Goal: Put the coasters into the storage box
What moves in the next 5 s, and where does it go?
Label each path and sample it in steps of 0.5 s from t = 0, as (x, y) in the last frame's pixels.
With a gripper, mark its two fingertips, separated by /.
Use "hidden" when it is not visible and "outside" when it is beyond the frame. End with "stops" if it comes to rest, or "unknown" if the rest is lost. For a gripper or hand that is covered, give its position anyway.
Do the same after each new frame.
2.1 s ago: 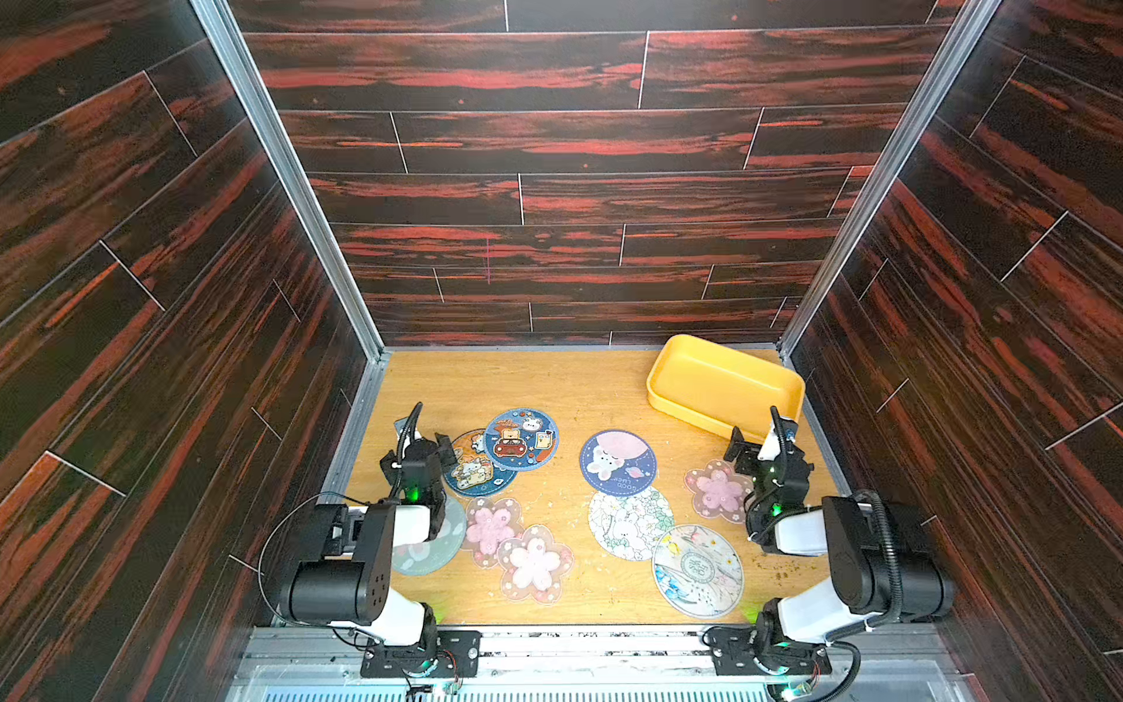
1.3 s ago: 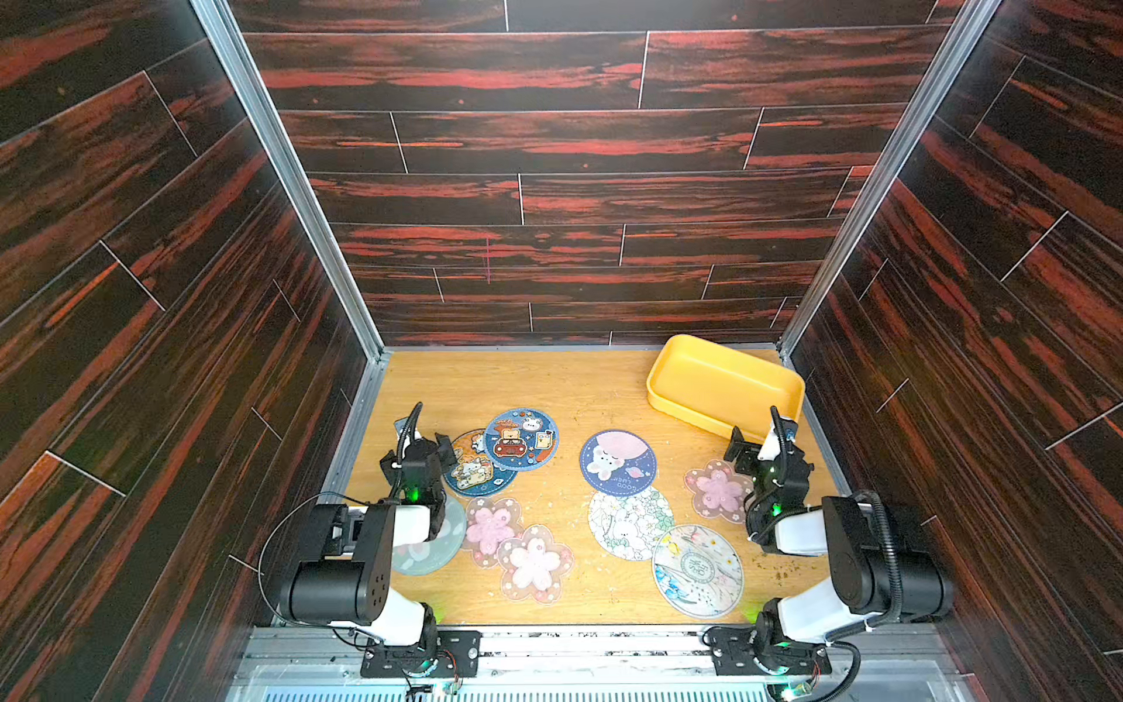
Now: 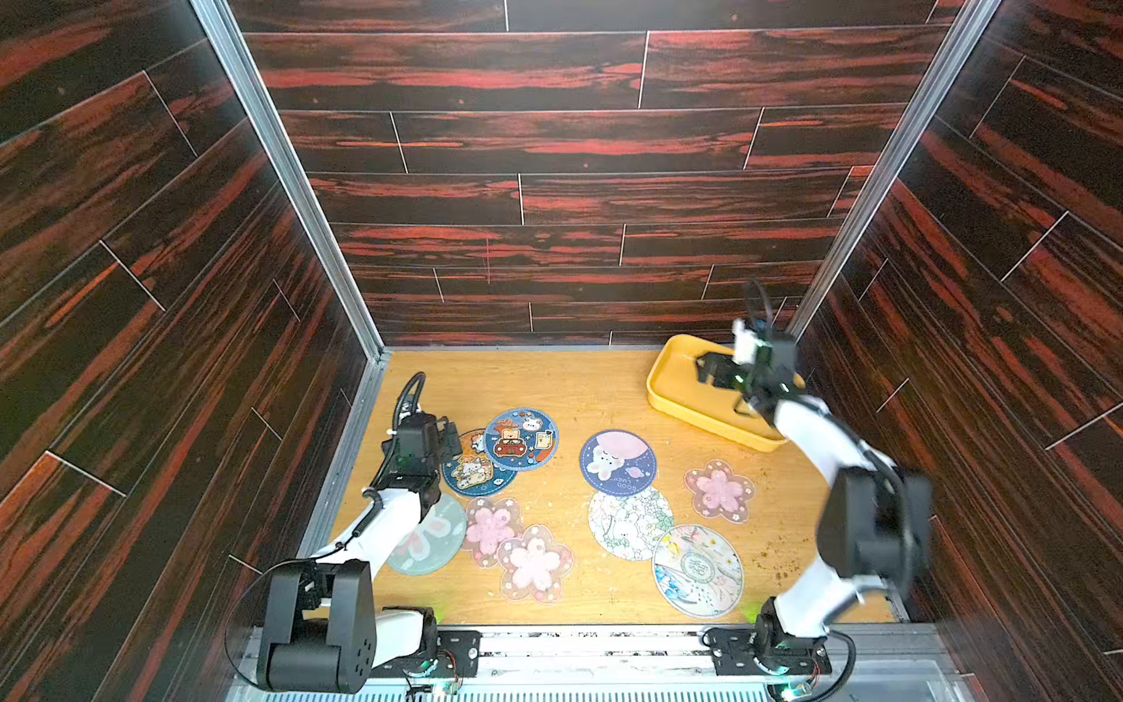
yellow storage box: (725, 390) (725, 390) (724, 390) (717, 392) (690, 393) (684, 393) (684, 393) (684, 393) (684, 393) (678, 390) (660, 385)
robot's left gripper: (401, 440)/(445, 428) (414, 437)/(458, 426) (420, 440)/(463, 429) (423, 438)/(466, 428) stops
robot's right gripper: (697, 359)/(734, 365) (639, 352)/(671, 356) (623, 369)/(654, 373) (615, 375)/(647, 379) (586, 397)/(614, 396) (635, 381)/(668, 385) (719, 401)/(747, 416) (740, 407)/(761, 421) (743, 409)/(757, 417) (743, 413)/(749, 416) (727, 401)/(730, 402)

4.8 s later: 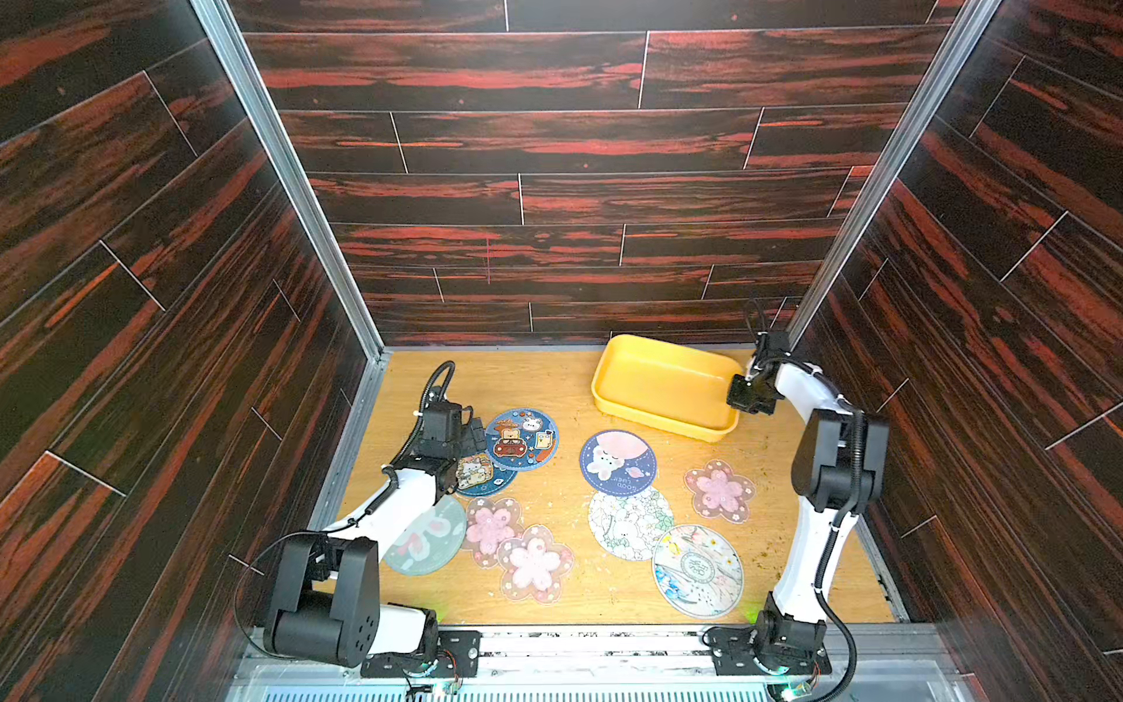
yellow storage box: (669, 386) (644, 383) (625, 383) stops
robot's left gripper: (431, 436)/(474, 426) (431, 438)/(473, 428) (431, 439)/(474, 430) (439, 438)/(481, 429) (497, 427)/(539, 423) (543, 443)/(575, 440) (564, 457)/(587, 453) (573, 463)/(595, 459) (581, 463)/(602, 459) stops
robot's right gripper: (734, 405)/(738, 406) (710, 391)/(713, 392) (690, 386)/(693, 386) (678, 384)/(693, 386) (682, 386)/(708, 390) (665, 435)/(689, 444) (647, 448)/(669, 456) (642, 464)/(664, 470) (635, 465)/(656, 471) (635, 466)/(648, 469) (642, 468)/(643, 469)

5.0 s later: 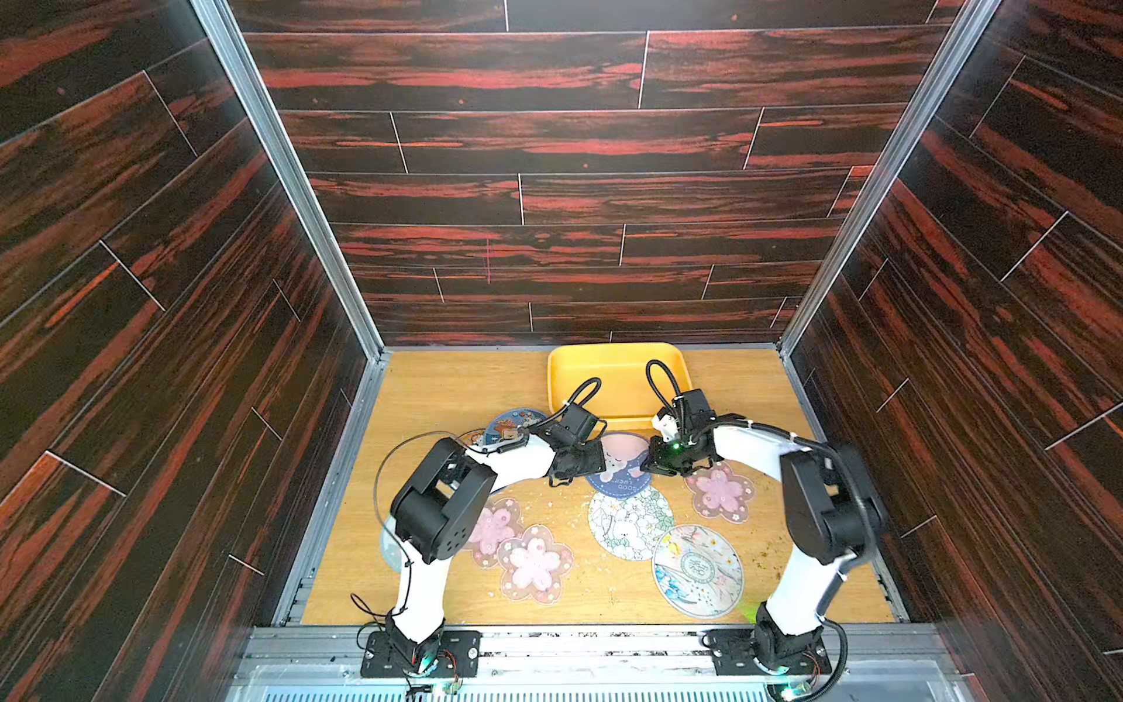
purple bunny coaster: (619, 465) (637, 435) (621, 363) (606, 371) (606, 381) (617, 392) stops
robot's left gripper: (579, 467)/(604, 462) (565, 481)/(594, 474) (559, 485)/(591, 476) (553, 492)/(586, 482) (555, 489)/(588, 479) (555, 487)/(588, 477) (556, 490)/(590, 481) (567, 505)/(601, 497) (577, 520)/(608, 512) (587, 518)/(614, 509) (587, 518)/(614, 509)
robot's right gripper: (642, 468)/(643, 469) (643, 432)/(644, 433) (629, 363)/(631, 363) (605, 350)/(606, 350) (620, 383)/(621, 383) (629, 391)/(648, 394) (640, 397)/(666, 401) (652, 473)/(677, 480) (656, 507)/(681, 515) (650, 510)/(673, 516) (650, 512)/(664, 516)

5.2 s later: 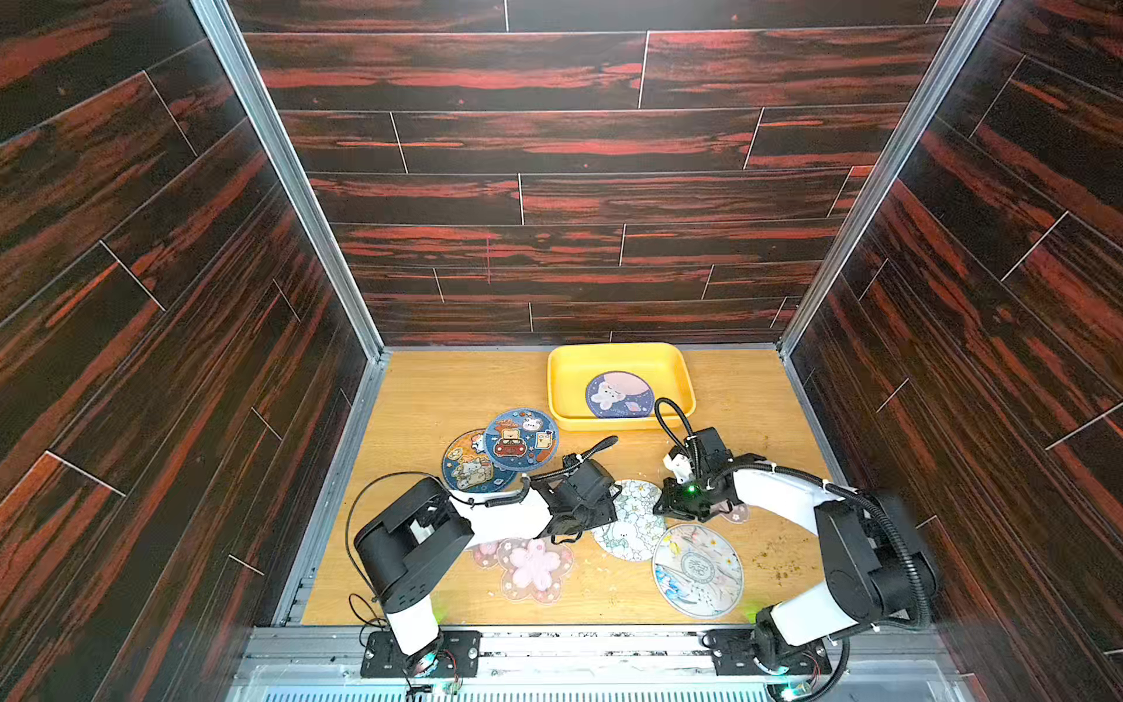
white floral round coaster: (628, 519) (623, 484) (628, 416) (599, 366) (594, 377) (611, 395) stops
pink flower-shaped coaster: (719, 491) (719, 491) (719, 491) (719, 491) (719, 491) (719, 491) (719, 491) (719, 491) (719, 491) (719, 491) (690, 496)
robot's left gripper: (587, 518)/(614, 509) (566, 525)/(595, 515) (553, 517)/(586, 506) (546, 518)/(580, 505) (542, 517)/(577, 504) (542, 516)/(577, 503) (544, 513)/(579, 500) (547, 510)/(583, 498) (550, 509)/(587, 497) stops
robot's right gripper: (653, 512)/(658, 513) (643, 473)/(644, 474) (634, 403)/(635, 403) (605, 346)/(606, 346) (607, 372)/(608, 372) (622, 387)/(641, 392) (637, 381)/(661, 386) (692, 427)/(719, 440) (733, 463)/(764, 483) (728, 471)/(758, 491) (693, 465)/(721, 482)

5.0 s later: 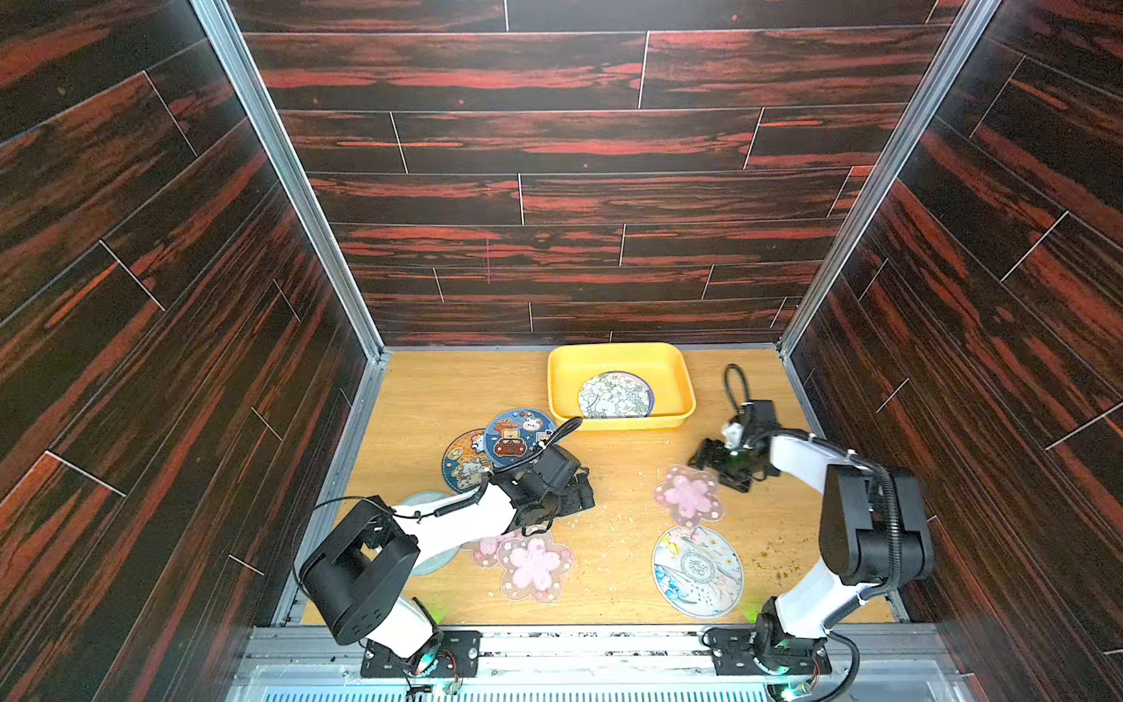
pink flower-shaped coaster: (688, 497) (674, 504) (669, 503) (638, 501) (616, 497) (614, 497) (614, 497) (612, 497) (612, 495) (612, 437) (612, 380)
robot's left gripper: (554, 504)/(590, 492) (554, 504)/(590, 492) (554, 505)/(591, 492) (555, 504)/(592, 492) (558, 508)/(591, 497) (577, 495)/(604, 489) (580, 495)/(603, 489) (581, 495)/(604, 489) (574, 499)/(600, 491) (553, 496)/(581, 485) (551, 499)/(579, 487)
robot's right gripper: (689, 465)/(717, 481) (673, 470)/(704, 485) (678, 490)/(710, 505) (641, 488)/(672, 501) (620, 486)/(648, 496) (622, 487)/(647, 496) (623, 488)/(645, 496) (625, 492)/(634, 495) (628, 491)/(632, 492) (636, 432)/(640, 434) (629, 368)/(632, 369)

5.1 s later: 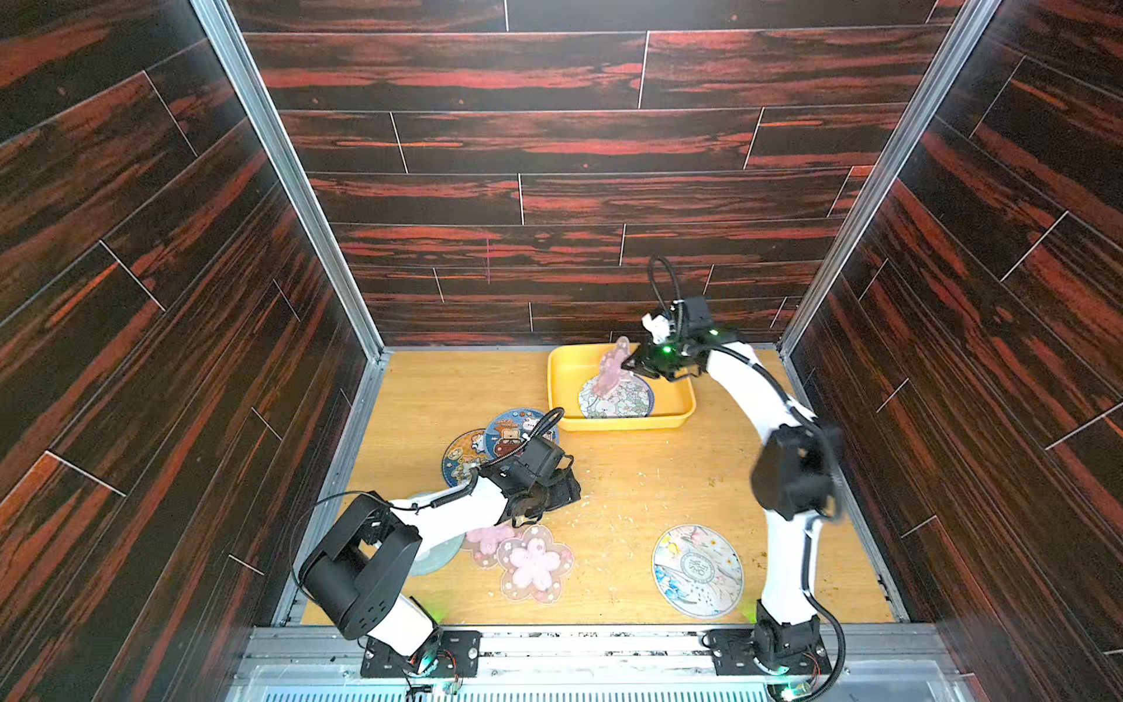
pink flower-shaped coaster: (612, 369) (610, 380) (623, 400) stops
pastel doodle round coaster: (698, 570) (698, 570) (698, 570) (698, 570) (698, 570) (698, 570) (698, 570) (698, 570) (692, 570) (660, 564) (623, 551)
robot's left gripper: (550, 500)/(579, 488) (548, 501)/(578, 489) (548, 500)/(579, 488) (548, 501)/(579, 488) (548, 500)/(582, 489) (549, 500)/(584, 489) (550, 501)/(585, 489) (550, 502)/(586, 491) (551, 499)/(587, 489) (549, 503)/(585, 493) (556, 523)/(592, 516)
robot's right gripper: (623, 365)/(626, 366) (622, 384)/(625, 386) (633, 385)/(651, 390) (639, 399)/(665, 405) (659, 438)/(690, 448) (682, 516)/(717, 540) (703, 524)/(737, 559) (718, 537)/(752, 576) (707, 540)/(742, 578) (665, 539)/(700, 574) (632, 517)/(666, 545)

